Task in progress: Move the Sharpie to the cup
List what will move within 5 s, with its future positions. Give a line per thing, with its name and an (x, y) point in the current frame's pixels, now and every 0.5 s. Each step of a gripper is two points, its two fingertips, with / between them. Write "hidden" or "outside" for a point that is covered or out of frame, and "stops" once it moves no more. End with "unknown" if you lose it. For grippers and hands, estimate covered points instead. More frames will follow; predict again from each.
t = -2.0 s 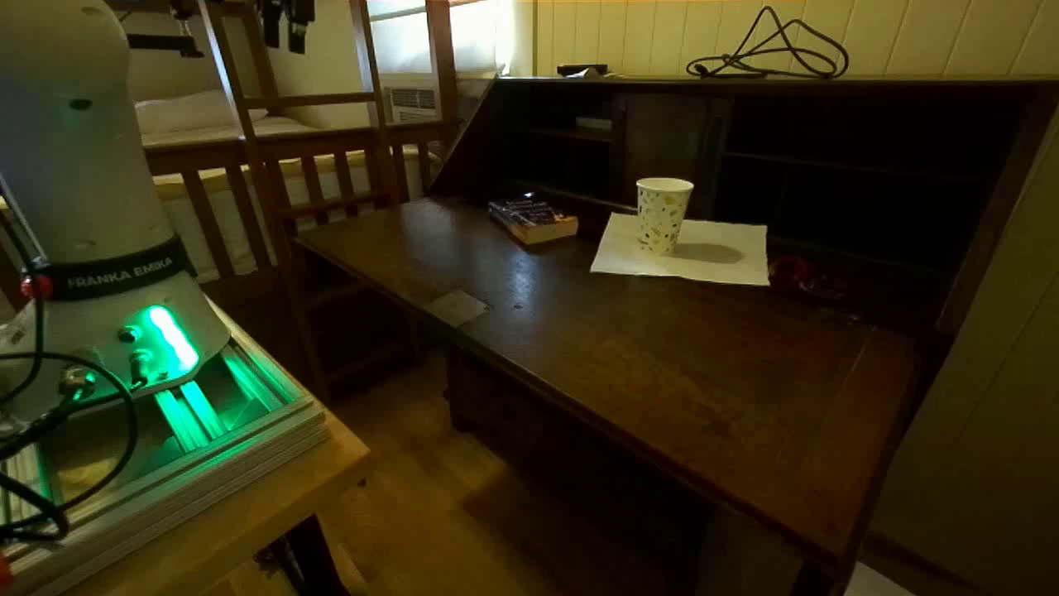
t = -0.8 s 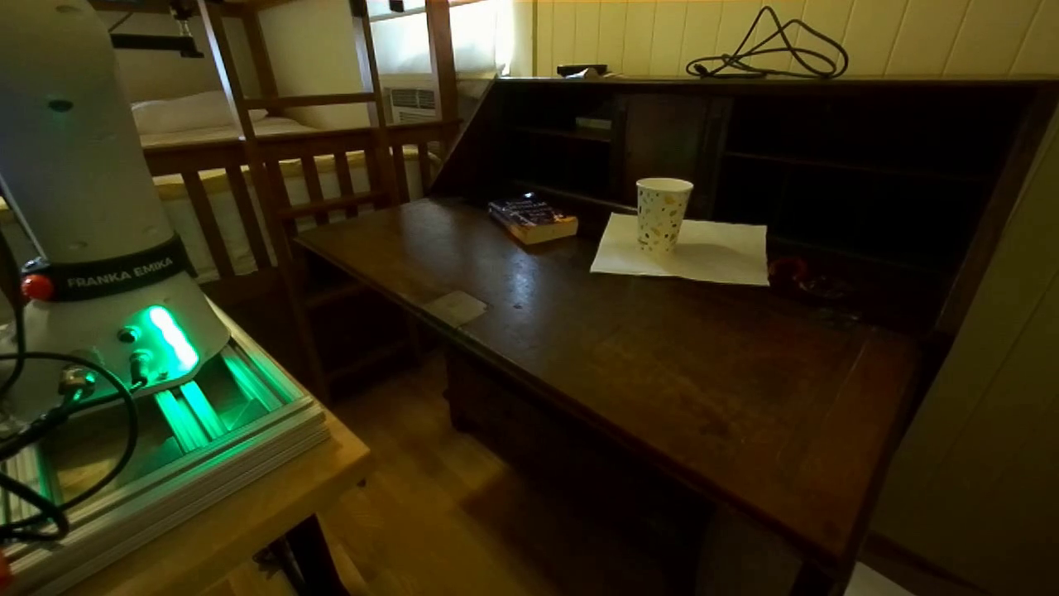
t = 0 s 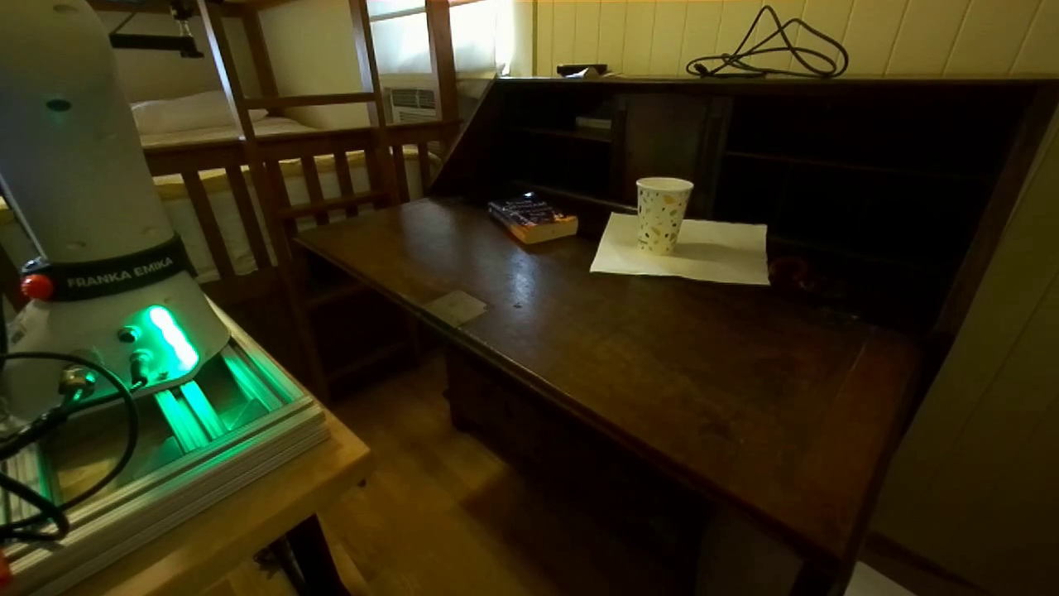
gripper: outside outside outside outside outside outside outside (606, 4)/(565, 11) (612, 1)/(572, 10) (615, 41)/(577, 49) (607, 61)/(573, 66)

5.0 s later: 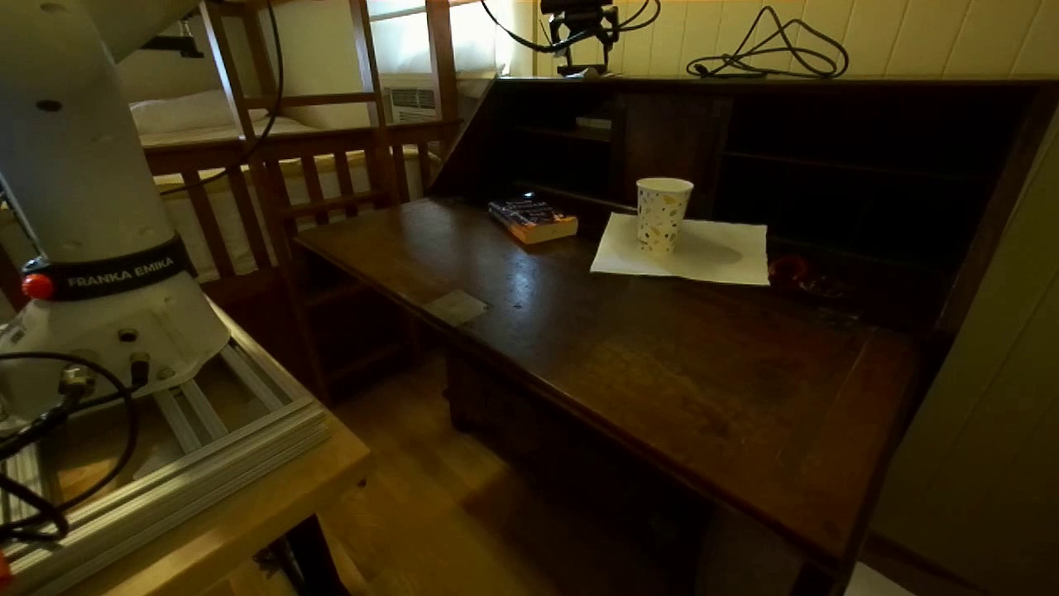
black and gray Sharpie marker: (586, 73) (586, 73) (586, 73) (594, 43) (634, 4) (644, 30) (652, 53) (677, 55) (679, 104) (665, 130) (654, 150)
gripper: (607, 61)/(573, 66) (599, 73)/(581, 74) (596, 71)/(587, 72) (597, 44)/(588, 45) outside outside/(632, 6) (647, 11)/(633, 18) (677, 3)/(662, 13) (695, 62)/(680, 68) (675, 88)/(660, 92) (666, 113)/(652, 115)

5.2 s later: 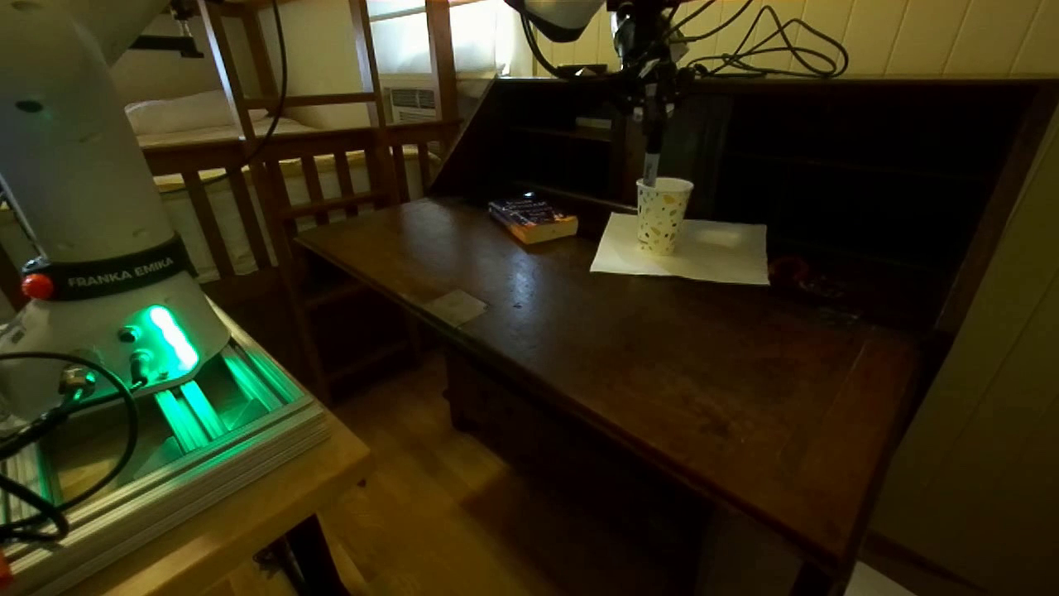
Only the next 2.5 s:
black and gray Sharpie marker: (652, 159) (660, 166) (668, 173) (671, 181) (665, 195) (659, 208)
gripper: (664, 126)/(650, 128) (673, 140)/(659, 141) (688, 142)/(676, 143) (691, 148)/(673, 150) (702, 115)/(653, 120) (672, 13)/(606, 16)

